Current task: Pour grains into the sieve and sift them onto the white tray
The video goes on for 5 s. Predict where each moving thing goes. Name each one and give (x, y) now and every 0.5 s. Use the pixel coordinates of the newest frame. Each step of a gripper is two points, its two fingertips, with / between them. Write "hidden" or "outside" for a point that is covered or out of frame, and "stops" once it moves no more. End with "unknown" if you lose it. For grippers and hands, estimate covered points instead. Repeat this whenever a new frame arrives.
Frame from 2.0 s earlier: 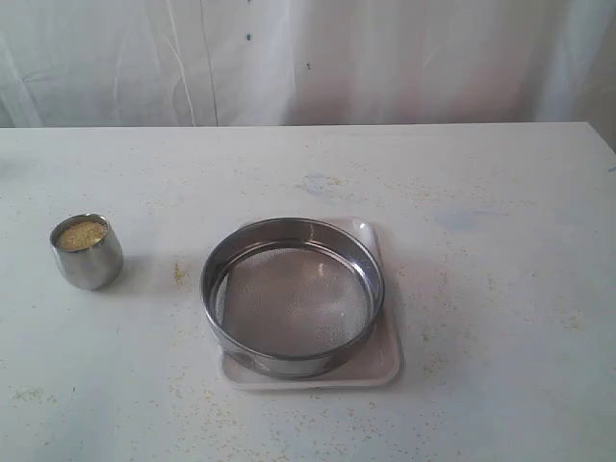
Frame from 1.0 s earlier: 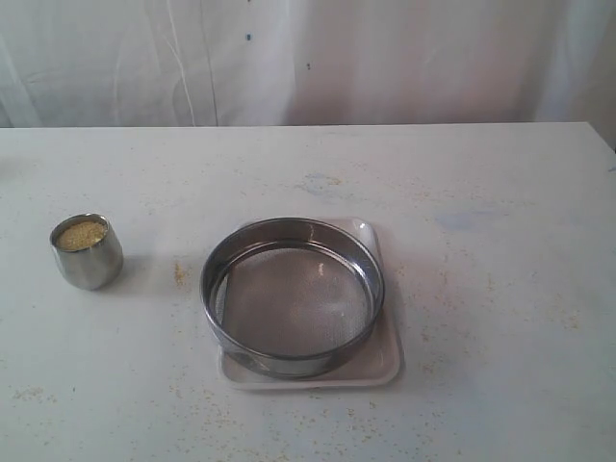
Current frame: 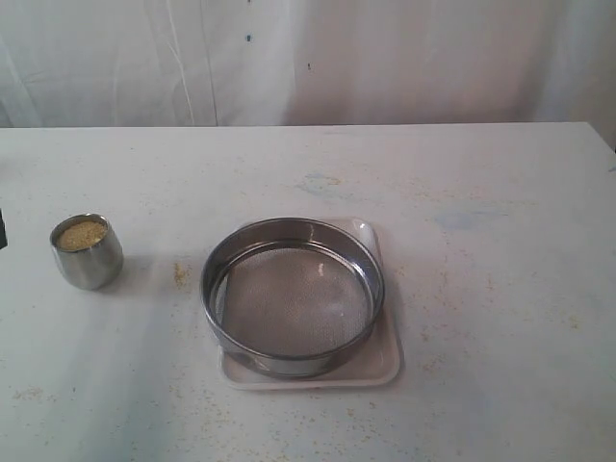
robot's left gripper: outside/(1, 203) outside/(36, 215) outside/(45, 272) (6, 282)/(74, 277) (38, 278)/(113, 273) (44, 276)/(123, 269) (42, 269)/(120, 258) (59, 255)/(134, 244) (60, 255)/(134, 242) (63, 247)/(136, 234) (66, 238)/(139, 225)

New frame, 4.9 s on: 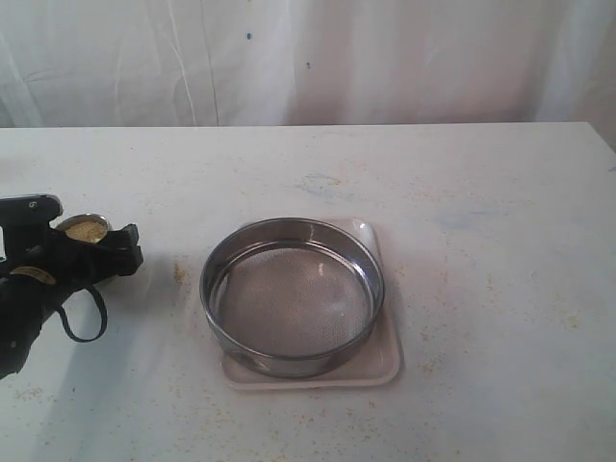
small steel cup: (87, 252) (87, 252) (87, 252) (88, 251) (90, 250) (103, 251) (115, 252) (119, 237) (139, 214) (189, 218) (238, 223)
yellow grains: (83, 237) (83, 237) (83, 237) (85, 236) (86, 235) (99, 236) (113, 238) (118, 224) (140, 203) (193, 210) (247, 218)
robot's left gripper: (66, 237)/(138, 225) (68, 248)/(140, 236) (68, 249)/(140, 236) (71, 241)/(142, 229) (74, 240)/(135, 230) (79, 238)/(139, 231) (105, 237)/(163, 233) (117, 221)/(175, 224) (134, 197)/(193, 204) (217, 194)/(273, 214) (256, 201)/(302, 245)

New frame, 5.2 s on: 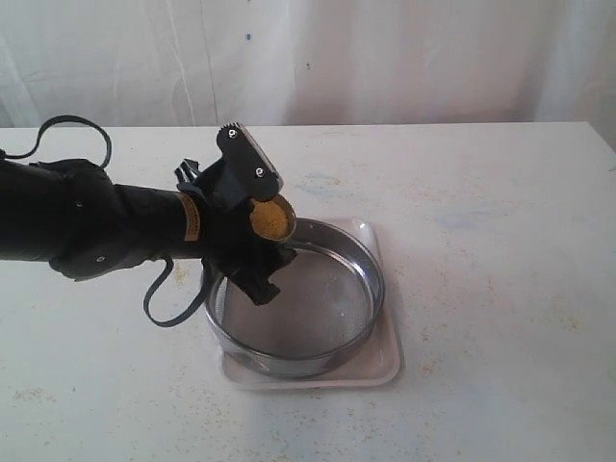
small steel cup: (258, 224) (252, 231) (246, 237) (248, 237) (248, 231) (246, 217) (245, 208) (257, 209) (245, 192) (130, 165) (85, 204)
yellow grains: (269, 220) (266, 234) (264, 248) (281, 286) (288, 314) (286, 316) (285, 314) stops
robot's left gripper: (257, 205)/(299, 255) (261, 206)/(294, 266) (254, 211)/(272, 277) (264, 206)/(262, 276) (269, 199)/(245, 265) (281, 180)/(240, 234) (291, 199)/(234, 232) (306, 205)/(243, 230) (322, 190)/(257, 219) (128, 104)/(191, 157) (55, 215)/(120, 231)

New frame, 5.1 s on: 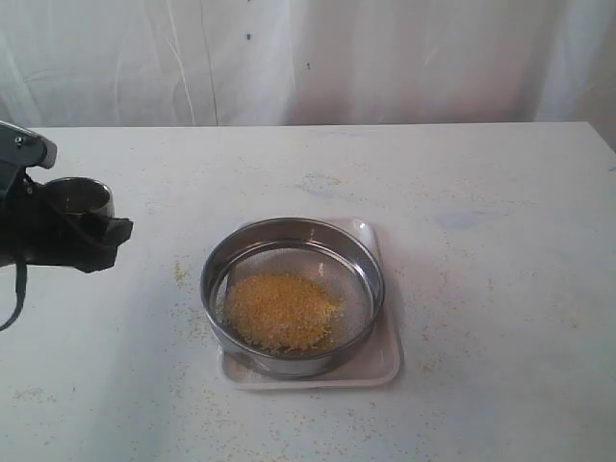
small steel cup: (80, 216) (61, 231) (70, 249) (74, 255) stops
robot's left gripper: (71, 205)/(134, 224) (44, 218)/(111, 223) (52, 235)/(116, 239) (58, 241)/(120, 239) (55, 247)/(117, 242) (48, 243)/(124, 239) outside/(84, 247) (66, 259)/(69, 260) (70, 214)/(73, 216) (58, 112)/(61, 113) outside

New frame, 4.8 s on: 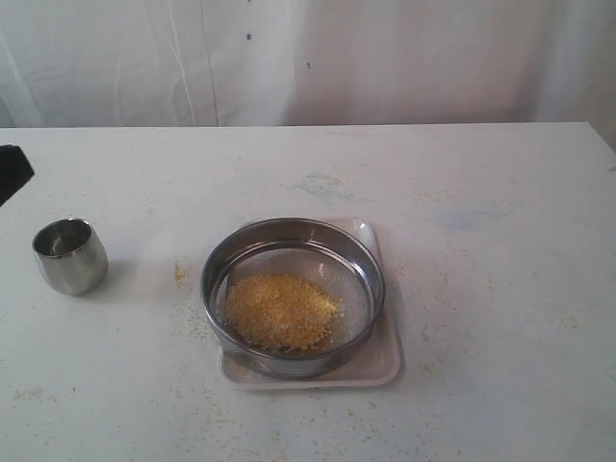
robot's left gripper: (22, 156)/(25, 156) outside outside outside outside outside outside outside stops
robot's right gripper: outside outside outside outside outside outside outside outside outside (469, 256)/(527, 253) (381, 235)/(427, 217)

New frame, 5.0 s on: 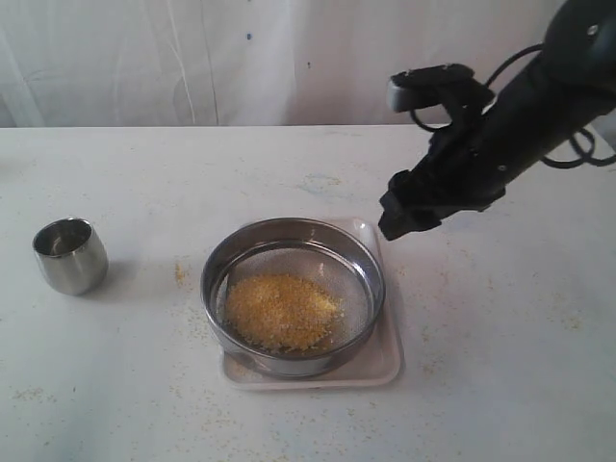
yellow grains: (282, 312) (282, 312) (282, 312) (282, 312) (281, 313) (280, 316) (286, 326) (296, 322) (298, 316) (300, 322) (298, 325)
round steel sieve: (293, 296) (293, 296) (293, 296) (292, 297) (292, 297) (291, 300) (298, 304) (312, 290) (317, 274) (317, 284) (314, 288)
white tray: (308, 304) (308, 304) (308, 304) (308, 304) (308, 304) (307, 309) (313, 322) stops
robot's right gripper: (381, 235)/(427, 217) (331, 263)/(372, 245) (333, 272)/(368, 255) (335, 284)/(366, 269) (341, 280)/(359, 271) (348, 278)/(354, 275) (351, 270)/(354, 269) (369, 250)/(372, 249) (386, 241)/(389, 240) (375, 254)/(378, 253) (374, 251)/(377, 250)

